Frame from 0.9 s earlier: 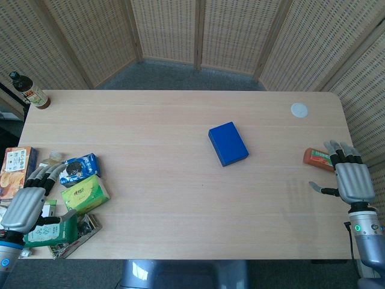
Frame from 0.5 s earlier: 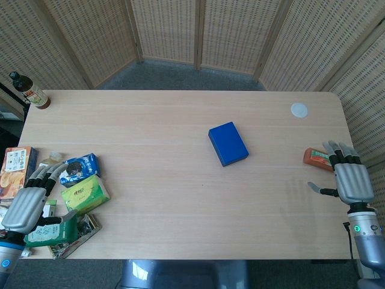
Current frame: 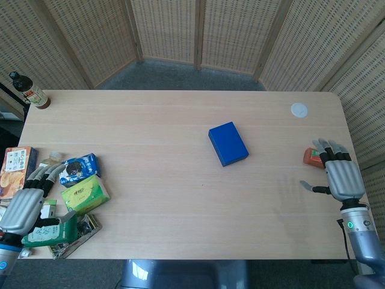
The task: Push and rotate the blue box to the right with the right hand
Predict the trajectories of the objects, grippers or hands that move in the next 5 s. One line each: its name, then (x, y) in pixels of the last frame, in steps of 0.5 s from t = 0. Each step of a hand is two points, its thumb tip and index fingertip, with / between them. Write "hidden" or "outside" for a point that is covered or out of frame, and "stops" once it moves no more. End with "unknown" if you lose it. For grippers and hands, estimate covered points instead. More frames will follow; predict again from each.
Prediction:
blue box: (229, 144) (229, 144) (229, 144) (229, 144) (238, 143) (254, 144) (254, 144) (254, 144) (260, 148) stops
left robot hand: (75, 212)/(65, 165) (72, 213)/(61, 166) (67, 213)/(56, 167) (65, 213)/(54, 168) (64, 213)/(54, 168) (71, 211)/(58, 166) (66, 214)/(55, 167) (61, 216)/(48, 170) (63, 215)/(50, 169) stops
right robot hand: (301, 181)/(313, 141) (259, 171)/(265, 131) (224, 160)/(223, 132) (212, 167)/(210, 142) (222, 167)/(221, 145) (241, 163)/(244, 141) (227, 161)/(236, 138) (217, 159)/(226, 138) (231, 154)/(243, 135) (242, 161)/(244, 133) (253, 164)/(238, 136)

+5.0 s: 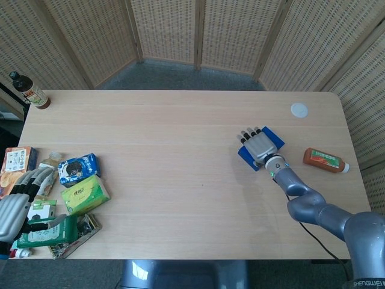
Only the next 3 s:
right robot hand: (254, 164)/(238, 136) (262, 159)/(243, 134) (269, 162)/(249, 137) (263, 164)/(245, 138) (259, 163)/(239, 139) (260, 160)/(242, 137) (262, 155)/(245, 131)

